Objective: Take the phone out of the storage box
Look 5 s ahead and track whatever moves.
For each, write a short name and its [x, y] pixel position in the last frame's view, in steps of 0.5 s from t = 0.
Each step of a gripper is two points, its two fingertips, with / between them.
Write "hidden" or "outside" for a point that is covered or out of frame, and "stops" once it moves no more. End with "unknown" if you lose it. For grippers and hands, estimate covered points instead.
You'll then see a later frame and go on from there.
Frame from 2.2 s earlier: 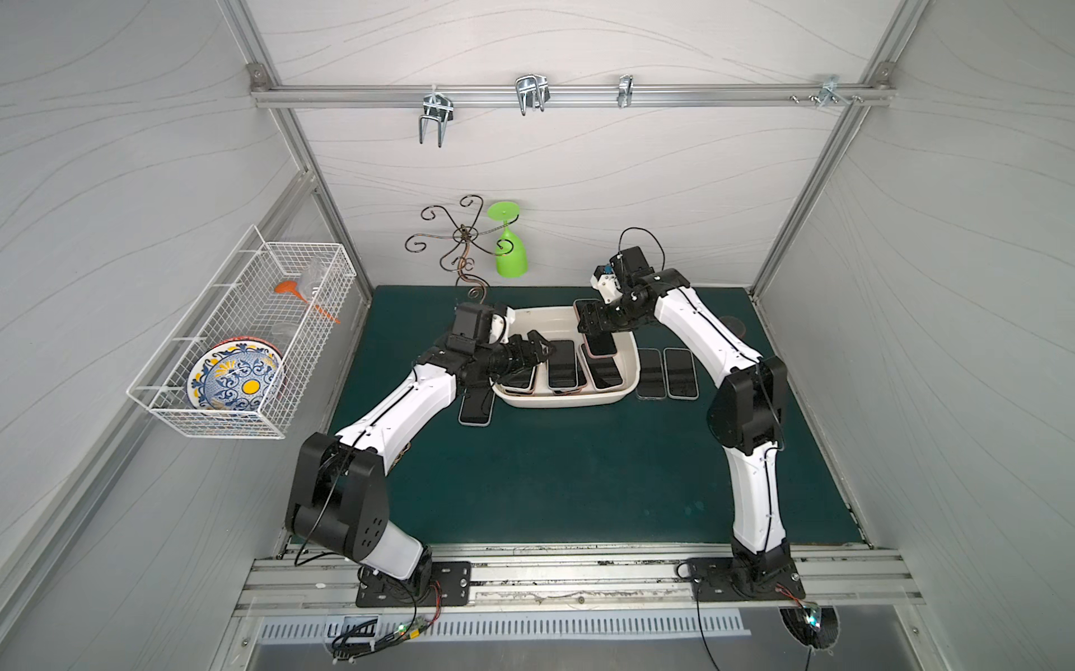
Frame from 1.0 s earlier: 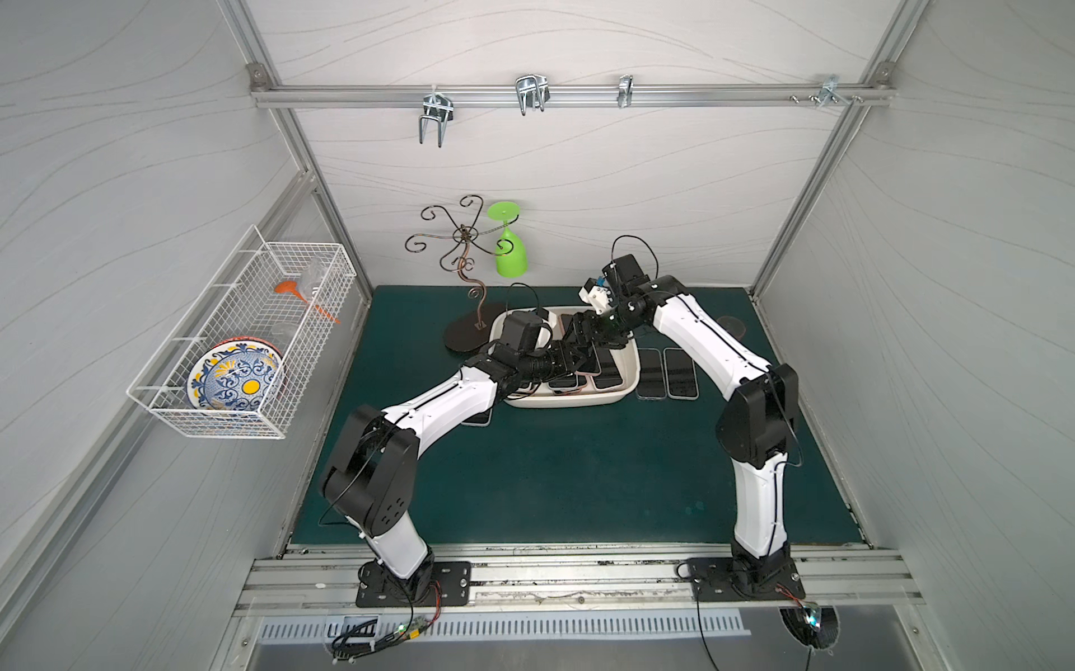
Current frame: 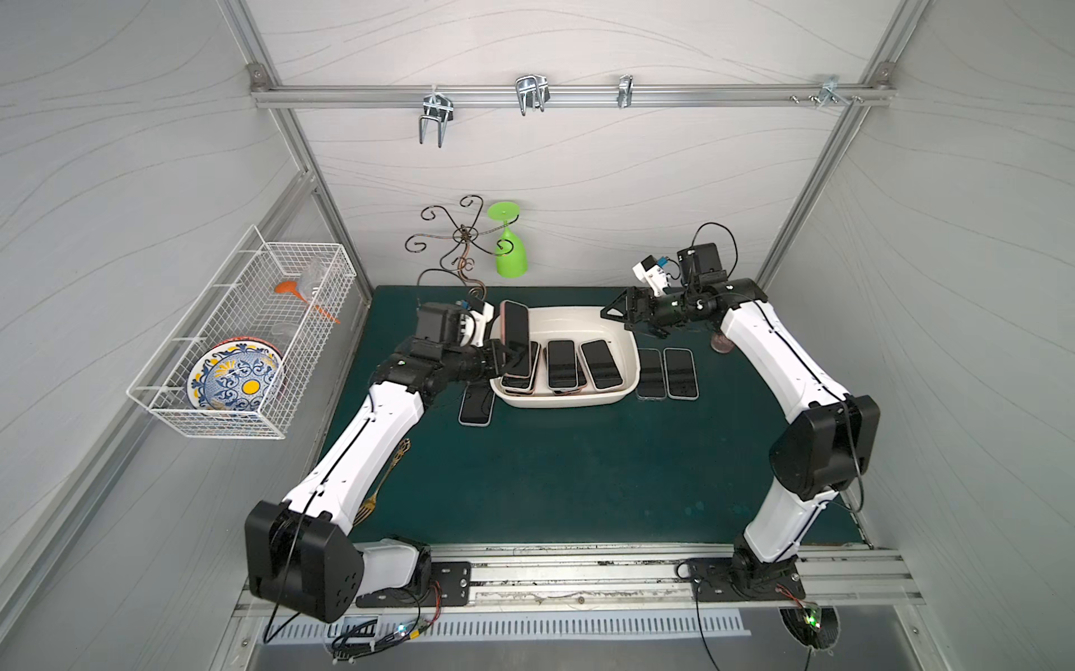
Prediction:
black phone with pink edge: [516, 339] [464, 362] [445, 384] [449, 389] stops
left gripper: [516, 349]/[514, 357] [467, 370]/[464, 375] [449, 386]/[442, 393] [452, 389]/[445, 396] [453, 391]/[446, 398] [449, 391]/[441, 398] [445, 391]/[437, 399] [441, 381]/[433, 391] [426, 373]/[421, 387] [433, 367]/[426, 382] [445, 367]/[434, 381]
right gripper: [601, 312]/[625, 327] [601, 341]/[620, 358] [601, 343]/[616, 361] [596, 350]/[613, 368] [594, 354]/[611, 372] [594, 359]/[611, 378] [593, 365]/[610, 384] [592, 369]/[610, 387] [593, 372]/[611, 389] [599, 368]/[614, 386] [588, 346]/[603, 360]

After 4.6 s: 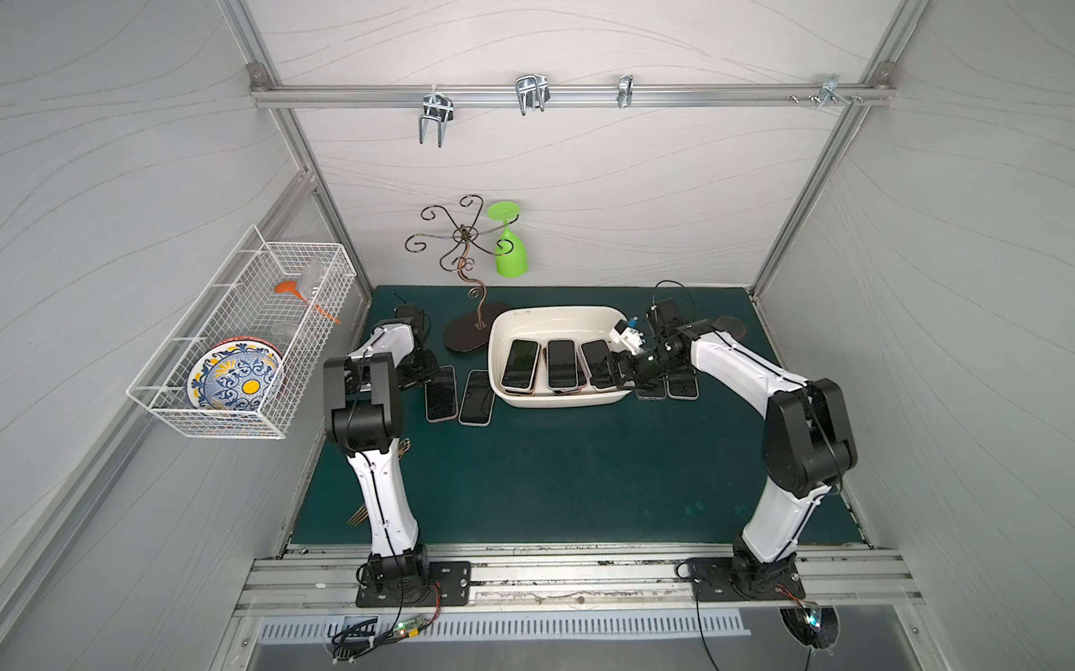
left gripper: [435, 366]/[427, 381] [447, 367]/[435, 381] [435, 351]/[427, 364] [433, 341]/[425, 352] [430, 341]/[422, 354] [468, 347]/[466, 363] [506, 353]/[510, 372] [544, 359]/[554, 381] [591, 366]/[600, 384] [593, 371]/[598, 382] [583, 381]/[585, 389]
right gripper: [600, 367]/[615, 386] [586, 342]/[601, 356] [584, 344]/[606, 357] [583, 346]/[605, 359] [580, 356]/[598, 366] [582, 351]/[597, 360] [584, 346]/[596, 355] [586, 341]/[595, 349] [590, 344]/[596, 354] [586, 347]/[593, 357] [585, 346]/[600, 364]

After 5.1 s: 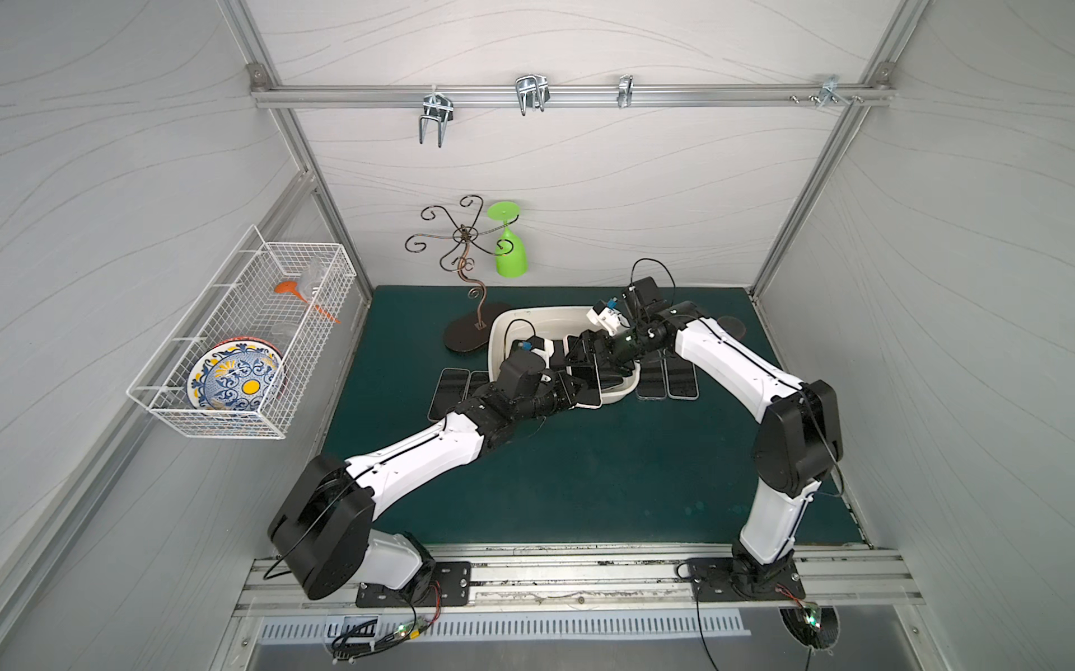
black phone with white edge: [583, 372] [521, 445] [520, 451] stops
left gripper: [581, 382]/[583, 391] [519, 461]/[516, 468] [519, 465]/[514, 472] [519, 469]/[513, 476] [520, 470]/[513, 478] [523, 467]/[517, 475] [526, 460]/[519, 468] [525, 443]/[518, 453] [517, 412]/[514, 428] [512, 382]/[513, 403] [511, 378]/[513, 401]
right gripper: [584, 346]/[601, 366] [598, 335]/[623, 352] [596, 339]/[620, 355] [594, 342]/[617, 357] [593, 345]/[614, 360] [591, 350]/[613, 365] [589, 353]/[611, 368] [587, 358]/[607, 373] [581, 359]/[603, 372] stops

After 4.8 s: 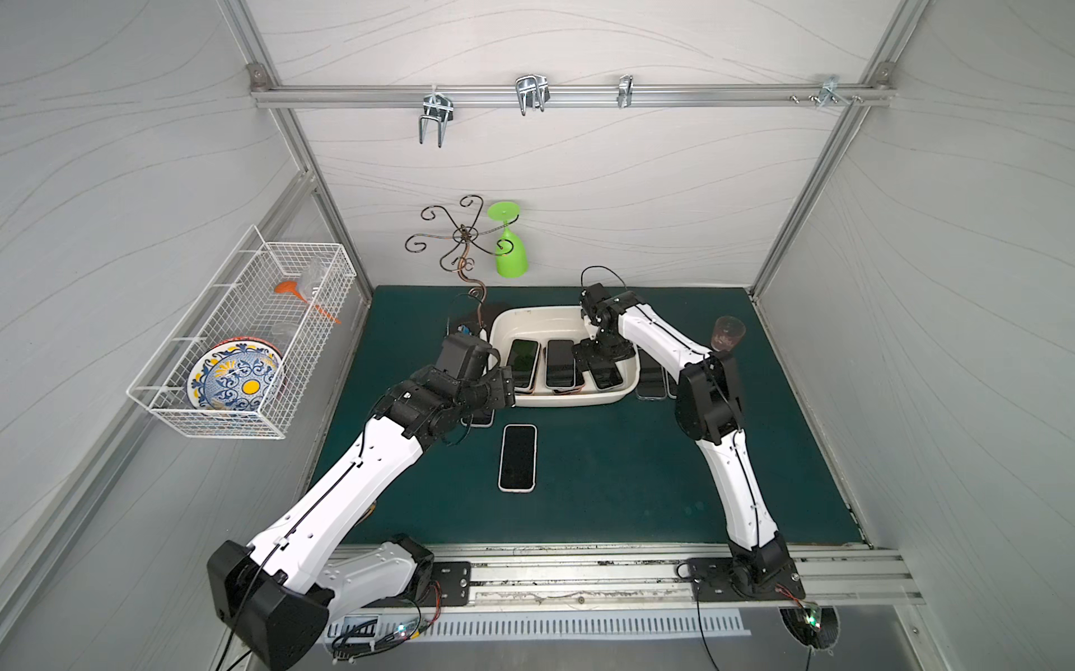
black phone with pale edge: [600, 364] [600, 363] [600, 362] [599, 358] [596, 336] [592, 335] [587, 355] [580, 366] [563, 391] [546, 444] [554, 463]
left gripper: [511, 377]/[512, 401] [512, 378]/[513, 402] [514, 380]/[516, 403] [520, 380]/[523, 403] [536, 377]/[541, 398] [559, 374]/[567, 394] [573, 366]/[580, 385] [573, 372]/[577, 386] [559, 401]/[558, 411] [544, 455]/[540, 462] [553, 473]/[547, 481]
right gripper: [576, 354]/[598, 366] [577, 355]/[597, 367] [580, 354]/[597, 366] [584, 347]/[597, 358] [584, 326]/[592, 336] [581, 324]/[587, 332] [574, 338]/[581, 349] [574, 340]/[585, 352] [591, 327]/[615, 341] [604, 330]/[633, 343] [609, 343]/[638, 352]

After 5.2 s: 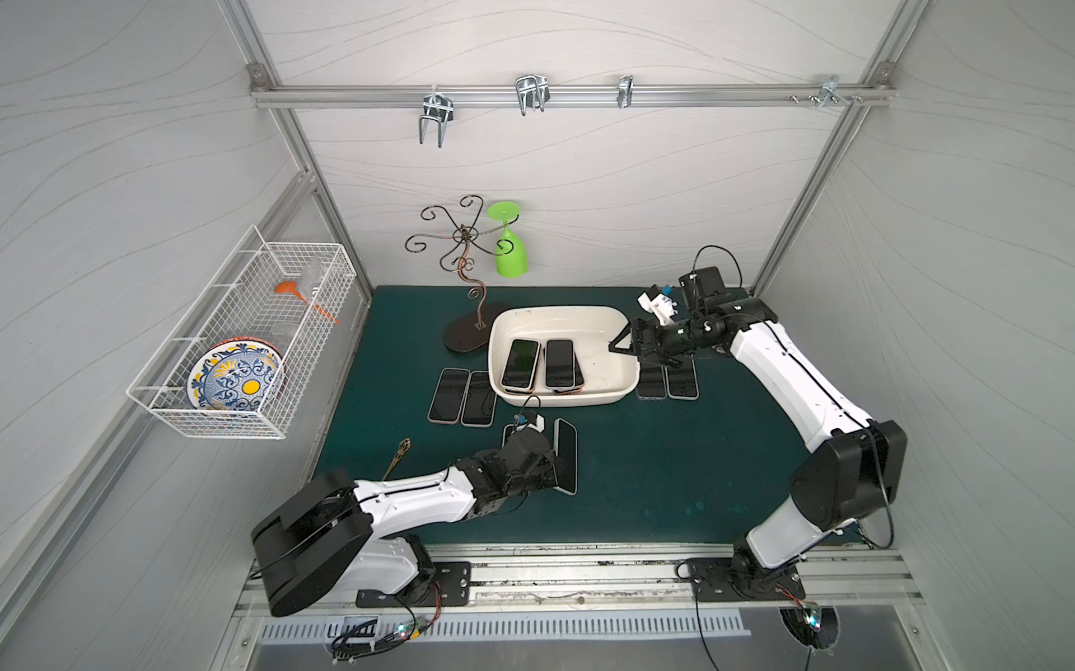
left gripper: [563, 466]/[556, 475] [561, 460]/[555, 470] [543, 458]/[538, 477] [525, 441]/[521, 462] [510, 451]/[502, 478] [516, 456]/[507, 485] [522, 456]/[514, 486] [526, 424]/[526, 446] [556, 379]/[580, 376] stops
right gripper: [610, 347]/[638, 356] [608, 355]/[636, 363] [606, 364]/[635, 371] [601, 364]/[631, 372] [581, 354]/[604, 360] [571, 352]/[590, 359] [574, 364]/[593, 371] [580, 361]/[600, 364] [611, 354]/[635, 357] stops

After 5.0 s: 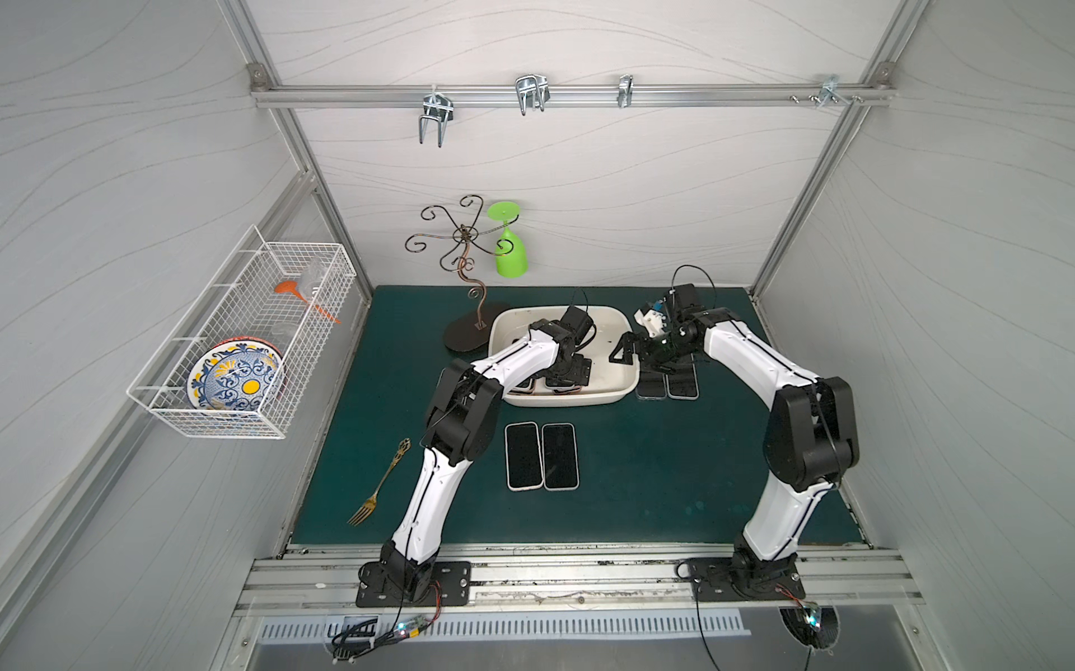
black phone with grey edge: [561, 362] [563, 360] [565, 355] [566, 350] [566, 348] [568, 346] [598, 387] [611, 443] [596, 453] stops
left gripper: [563, 379]/[586, 381] [562, 377]/[579, 380] [562, 369]/[576, 373] [562, 362]/[576, 367] [560, 359]/[573, 365] [555, 353]/[565, 362] [520, 369]/[521, 389] [491, 412]/[487, 438] [487, 429]/[485, 456] [498, 416]/[496, 442] [511, 401]/[509, 426]
right gripper: [610, 359]/[633, 364] [605, 357]/[630, 365] [596, 346]/[620, 360] [584, 333]/[600, 353] [577, 338]/[590, 354] [574, 342]/[583, 354] [603, 382]/[607, 391] [616, 433]/[621, 441] [604, 444]/[609, 452] [593, 441]/[603, 449] [586, 443]/[603, 451]

